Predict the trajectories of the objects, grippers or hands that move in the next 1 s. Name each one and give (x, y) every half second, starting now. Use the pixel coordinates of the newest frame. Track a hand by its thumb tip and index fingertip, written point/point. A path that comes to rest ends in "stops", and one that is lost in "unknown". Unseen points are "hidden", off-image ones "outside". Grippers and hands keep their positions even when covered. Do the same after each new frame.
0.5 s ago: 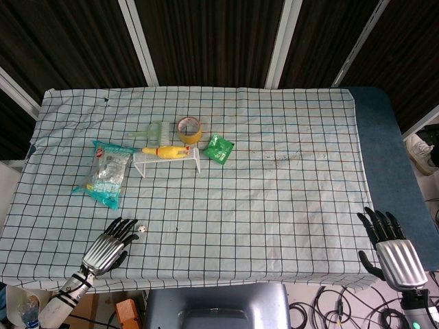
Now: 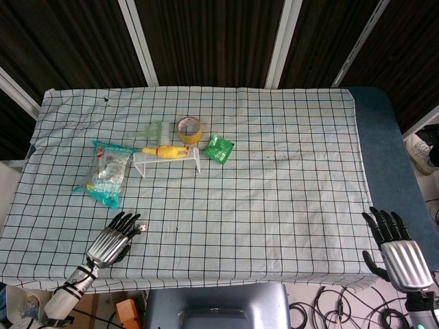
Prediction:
miniature soccer ball: (143, 228) (177, 180) (194, 174)
left robot hand: (129, 245)/(140, 232) (154, 199)/(169, 173) (88, 246)/(92, 210)

